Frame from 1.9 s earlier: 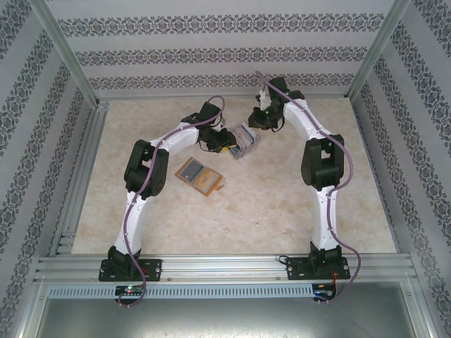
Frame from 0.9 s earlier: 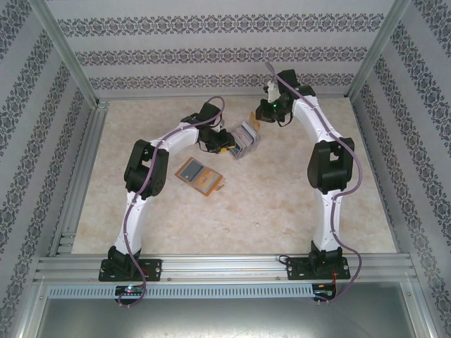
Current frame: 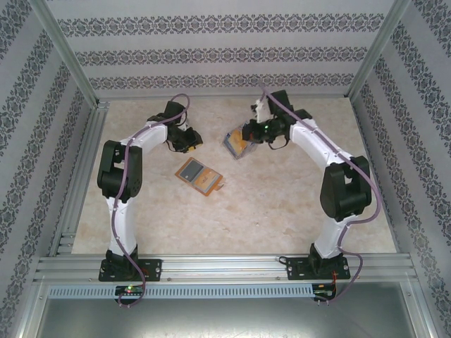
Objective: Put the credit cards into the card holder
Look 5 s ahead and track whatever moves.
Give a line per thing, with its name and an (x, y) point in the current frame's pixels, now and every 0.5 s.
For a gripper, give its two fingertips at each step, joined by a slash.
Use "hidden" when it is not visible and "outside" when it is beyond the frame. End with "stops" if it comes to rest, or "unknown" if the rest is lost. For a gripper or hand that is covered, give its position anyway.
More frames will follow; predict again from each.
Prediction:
orange credit card: (240, 139) (212, 179) (211, 188) (215, 179) (207, 167) (204, 166) (204, 166) (204, 166) (202, 167) stops
robot's left gripper: (195, 148)/(201, 145) (195, 149)/(200, 146) (195, 151)/(201, 148) (194, 155)/(199, 152) (187, 149)/(192, 146) (179, 166)/(184, 162) (179, 172)/(185, 169) stops
robot's right gripper: (242, 138)/(242, 138) (204, 181)/(205, 181) (214, 185)/(214, 185) (219, 178)/(219, 178) (211, 161)/(211, 161) (208, 164)/(208, 164) (208, 162)/(208, 162) (209, 164)/(209, 164) (208, 165)/(208, 165) stops

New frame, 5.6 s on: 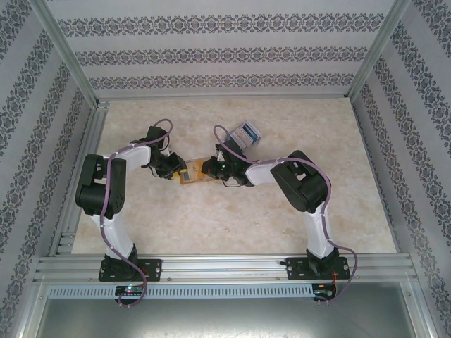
robot's left gripper: (180, 174)/(185, 171) (180, 174)/(186, 171) (180, 175)/(186, 171) (180, 174)/(185, 170) (179, 172)/(184, 169) (178, 171)/(184, 168) (180, 159)/(185, 156) (198, 158)/(204, 155) (204, 163)/(208, 160) (205, 166)/(205, 166) (205, 166)/(205, 166)
robot's right gripper: (202, 169)/(202, 170) (202, 166)/(202, 166) (198, 168)/(198, 169) (194, 167)/(198, 169) (205, 162)/(213, 165) (211, 161)/(220, 163) (211, 160)/(220, 162) (213, 166)/(222, 168) (213, 167)/(221, 168) (212, 167)/(221, 168) (210, 164)/(217, 166)

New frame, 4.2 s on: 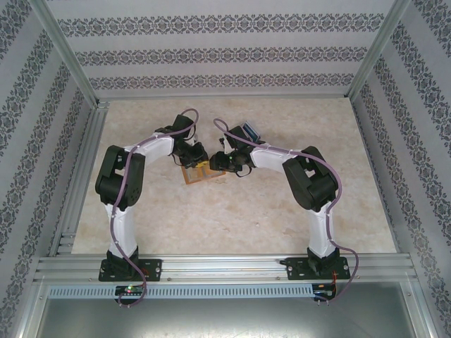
robot's left gripper: (205, 164)/(207, 162) (205, 166)/(205, 166) (205, 166)/(205, 166) (203, 163)/(204, 162) (195, 165)/(198, 163) (186, 169)/(189, 166) (179, 170)/(182, 167) (178, 169)/(181, 166) (181, 157)/(183, 154) (193, 153)/(196, 151) (205, 145)/(208, 143)
robot's right gripper: (212, 167)/(221, 168) (211, 166)/(219, 167) (209, 163)/(217, 166) (207, 159)/(214, 162) (202, 156)/(209, 160) (194, 158)/(201, 161) (192, 161)/(199, 164) (197, 162)/(204, 165) (204, 165)/(212, 167) (225, 153)/(233, 156) (250, 142)/(258, 145)

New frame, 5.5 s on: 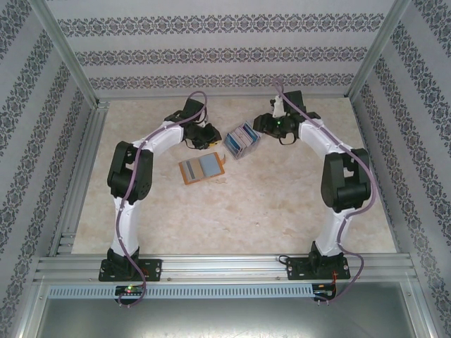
white patterned credit card: hidden hidden hidden hidden hidden hidden (247, 133) (247, 133) (248, 132) (249, 130) (253, 124)
robot's left gripper: (216, 143)/(220, 141) (224, 146)/(228, 144) (229, 149)/(232, 147) stops
robot's right gripper: (255, 127)/(263, 130) (254, 124)/(262, 127) (248, 127)/(256, 131) (246, 129)/(254, 132) (248, 130)/(255, 133) (247, 130)/(255, 131) (246, 132)/(253, 133) (246, 132)/(253, 132) (247, 131)/(253, 131) (252, 130)/(253, 130) (256, 123)/(256, 123)

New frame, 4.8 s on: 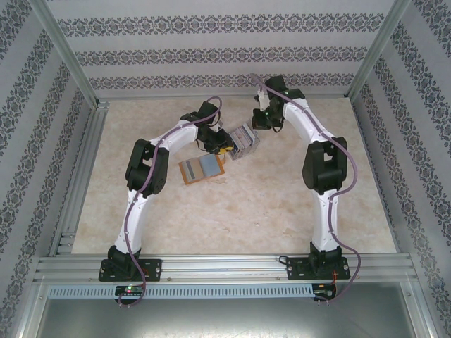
white patterned credit card: (251, 127) (256, 119) (252, 131) (231, 154) (215, 163) (210, 166) (208, 168) (207, 167) stops
robot's left gripper: (227, 151)/(231, 149) (225, 148)/(229, 146) (206, 150)/(210, 147) (184, 162)/(188, 159) (176, 165)/(180, 161) (177, 170)/(180, 166) (178, 171)/(182, 168) (181, 174)/(185, 171) stops
robot's right gripper: (254, 128)/(255, 128) (259, 118)/(260, 118) (255, 128)/(256, 128) (231, 153)/(232, 153) (214, 163)/(215, 163) (212, 167)/(212, 167) (212, 168)/(212, 168) (212, 169)/(212, 169) (209, 159)/(209, 159) (210, 160)/(210, 160) (210, 164)/(210, 164)

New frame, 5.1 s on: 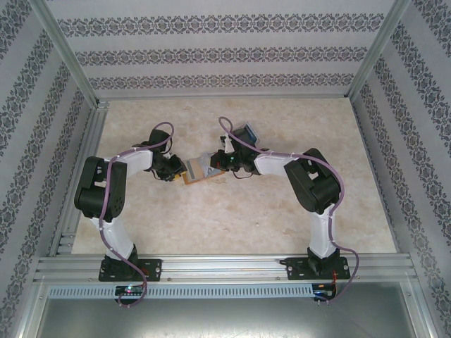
white patterned credit card: (208, 165) (207, 165) (204, 166) (202, 166) (201, 166) (198, 163) (196, 166) (195, 172) (196, 175) stops
robot's left gripper: (181, 176)/(185, 173) (181, 176)/(185, 173) (181, 176)/(185, 173) (181, 176)/(185, 173) (181, 176)/(185, 173) (181, 176)/(185, 173) (181, 176)/(185, 173) (180, 175)/(185, 173) (180, 176)/(184, 173) (181, 155)/(185, 152) (184, 155)/(188, 152)
robot's right gripper: (210, 164)/(211, 164) (210, 164)/(210, 164) (207, 165)/(208, 165) (207, 164)/(207, 165) (207, 165)/(208, 165) (205, 162)/(205, 162) (199, 165)/(200, 165) (201, 173)/(202, 173) (198, 174)/(202, 174) (207, 177)/(214, 177) (221, 187)/(225, 187)

